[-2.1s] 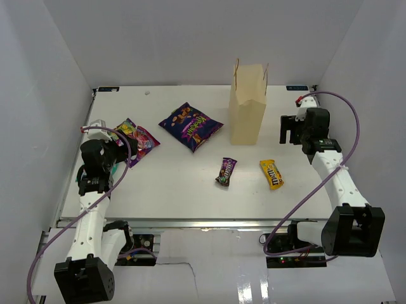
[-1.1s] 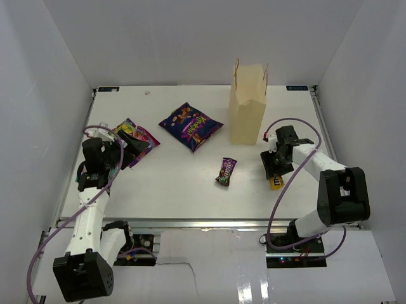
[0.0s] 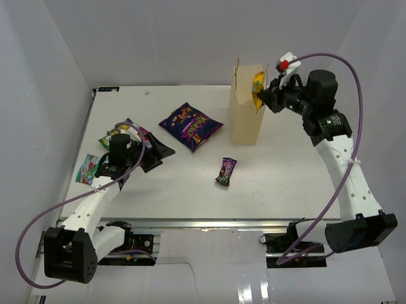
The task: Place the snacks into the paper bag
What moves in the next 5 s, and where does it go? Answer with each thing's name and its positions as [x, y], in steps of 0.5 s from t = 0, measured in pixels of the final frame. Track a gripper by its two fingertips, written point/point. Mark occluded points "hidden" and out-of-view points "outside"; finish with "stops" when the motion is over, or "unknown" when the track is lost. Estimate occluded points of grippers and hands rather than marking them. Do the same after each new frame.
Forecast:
yellow M&M's packet: [258, 91] [248, 88] hidden hidden hidden hidden hidden hidden hidden hidden hidden
large dark blue chip bag: [190, 127] [190, 127] [190, 127] [191, 126] [193, 125] [183, 115] [182, 86] [204, 50] [232, 50] [240, 62] [249, 72]
robot's left gripper: [163, 161]/[174, 151] [181, 163]/[194, 156] [177, 140]/[191, 128] [173, 130]/[185, 119] [179, 126]/[181, 123] [173, 98]/[175, 97] [175, 81]/[177, 80] [198, 31]/[200, 31] [230, 39]/[233, 38] [238, 47]/[241, 46] [250, 57]/[254, 57]
robot's right gripper: [258, 94]/[259, 93] [251, 77]/[261, 73] [242, 112]/[257, 93] [247, 155]/[258, 135] [247, 159]/[257, 140] [250, 157]/[261, 139] [254, 155]/[266, 137] [256, 156]/[269, 138] [257, 158]/[271, 142] [258, 159]/[271, 143] [256, 162]/[269, 147]

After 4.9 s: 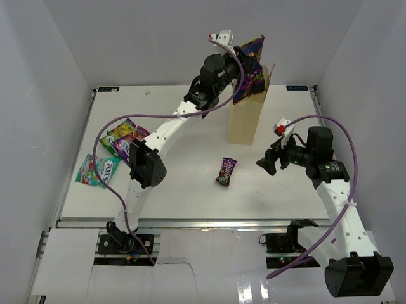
large dark blue chip bag: [250, 70] [247, 75] [256, 99] [258, 105] [258, 105] hidden [258, 105] stops
purple-brown M&M's packet: [226, 172] [226, 172] [226, 172] [226, 171] [226, 162] [237, 108] [264, 67] [251, 97] stops
pink-purple Fox's candy bag: [138, 146] [138, 146] [138, 146] [138, 146] [138, 146] [138, 146] [138, 146] [138, 146] [138, 146] [144, 149] [155, 154]
robot's left gripper: [250, 56]/[254, 56] [246, 55]/[255, 54] [243, 45]/[257, 46] [160, 111]/[181, 109] [140, 166]/[156, 155] [146, 172]/[163, 160] [148, 172]/[165, 161] [135, 165]/[149, 150] [122, 146]/[135, 132] [137, 143]/[139, 141] [150, 148]/[150, 148]
robot's right gripper: [257, 161]/[270, 146] [255, 165]/[268, 150] [246, 172]/[255, 157] [224, 173]/[241, 171] [225, 167]/[226, 167] [227, 121]/[227, 120] [261, 60]/[263, 60] [250, 80]/[268, 68] [250, 156]/[260, 139] [248, 165]/[254, 146] [227, 176]/[228, 156]

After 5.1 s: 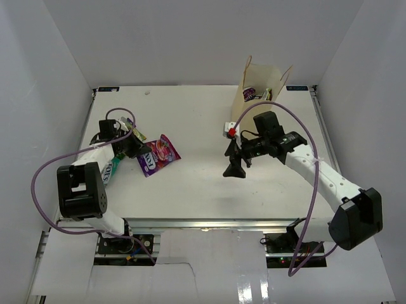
pink-purple Fox's candy bag: [157, 155] [175, 165] [175, 165] [179, 161] [184, 161] [192, 160] [203, 135] [247, 67] [266, 81] [256, 99] [256, 99]
robot's left gripper: [151, 149]/[151, 149] [171, 163]/[171, 163] [161, 169]/[172, 158] [170, 163]/[172, 161] [177, 160]/[177, 160] [186, 159]/[186, 159] [172, 146]/[184, 139] [153, 137]/[170, 131] [145, 143]/[162, 133] [123, 146]/[136, 131] [106, 143]/[120, 131]
robot's right gripper: [223, 174]/[225, 155] [202, 161]/[215, 151] [199, 159]/[214, 151] [201, 157]/[215, 149] [197, 164]/[208, 154] [192, 157]/[200, 154] [204, 142]/[205, 140] [277, 41]/[281, 39] [268, 82]/[278, 78] [254, 96]/[272, 78] [251, 126]/[265, 108]

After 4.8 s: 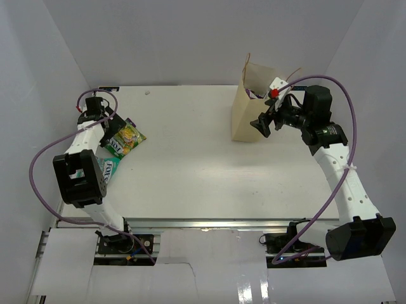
green-yellow Fox's candy bag: [124, 140] [126, 139] [144, 139] [192, 144] [206, 137] [256, 58] [269, 72] [249, 82] [242, 85] stops
robot's left gripper: [109, 141]/[122, 128] [111, 147]/[122, 138] [131, 139]/[132, 138] [186, 143]/[186, 142] [188, 143]/[193, 140] [152, 115]/[166, 113] [151, 133]/[165, 129] [149, 134]/[164, 131] [146, 139]/[161, 135] stops
robot's right gripper: [251, 122]/[265, 103] [252, 129]/[266, 111] [239, 141]/[247, 124] [200, 146]/[213, 142] [202, 140]/[203, 140] [268, 52]/[269, 50] [276, 66]/[278, 65] [247, 83]/[249, 82] [227, 91]/[244, 82] [226, 84]/[243, 76] [231, 80]/[248, 76]

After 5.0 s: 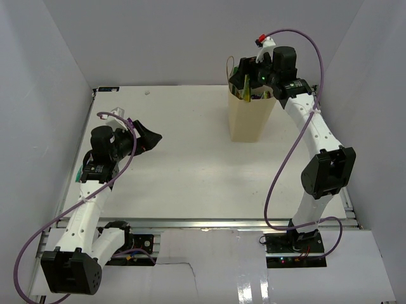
green-yellow Fox's candy bag: [242, 85] [244, 84] [247, 85] [260, 95] stops
teal Fox's candy bag: [97, 170] [97, 170] [97, 170] [97, 170] [97, 170] [97, 170] [97, 170] [99, 168] [139, 139] [177, 141] [197, 142]
robot's left gripper: [145, 141]/[160, 136] [146, 141]/[160, 135] [145, 141]/[160, 135] [144, 141]/[159, 135] [131, 139]/[144, 126] [114, 145]/[117, 127] [97, 172]/[102, 155] [100, 168]/[101, 166] [139, 142]/[140, 141] [190, 141]/[191, 141] [195, 144]/[196, 143]
robot's right gripper: [231, 80]/[248, 76] [246, 76]/[267, 71] [252, 72]/[266, 65] [260, 83]/[274, 75] [245, 83]/[259, 70] [251, 112]/[264, 96] [249, 121]/[261, 106] [248, 124]/[259, 110] [227, 143]/[231, 125] [196, 130]/[210, 122] [196, 129]/[201, 128]

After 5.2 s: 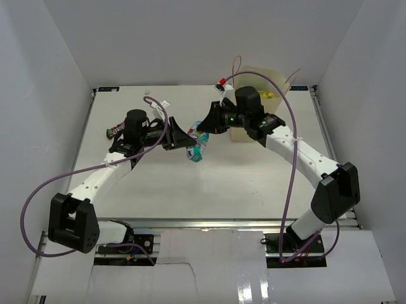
teal Fox's candy bag: [197, 141] [229, 88] [266, 55] [256, 88] [254, 84] stops
purple-brown M&M's packet: [121, 129] [121, 129] hidden hidden hidden [121, 129] [119, 130] [139, 137] [173, 149] [195, 153] [195, 150]
robot's left gripper: [192, 143]/[197, 142] [167, 126]/[182, 127] [152, 133]/[170, 129] [146, 136]/[163, 130] [134, 136]/[147, 124] [120, 135]/[124, 118] [117, 139]/[117, 132] [137, 141]/[137, 141] [185, 150]/[185, 150] [196, 153]/[196, 153] [194, 149]/[197, 146]
robot's right gripper: [198, 128]/[199, 127] [234, 70]/[235, 69] [267, 50]/[269, 48] [239, 89]/[250, 74] [251, 77]/[268, 60] [247, 122]/[259, 105] [252, 124]/[264, 108] [242, 148]/[245, 128] [201, 163]/[212, 153] [196, 156]/[201, 154] [200, 152]/[201, 151]

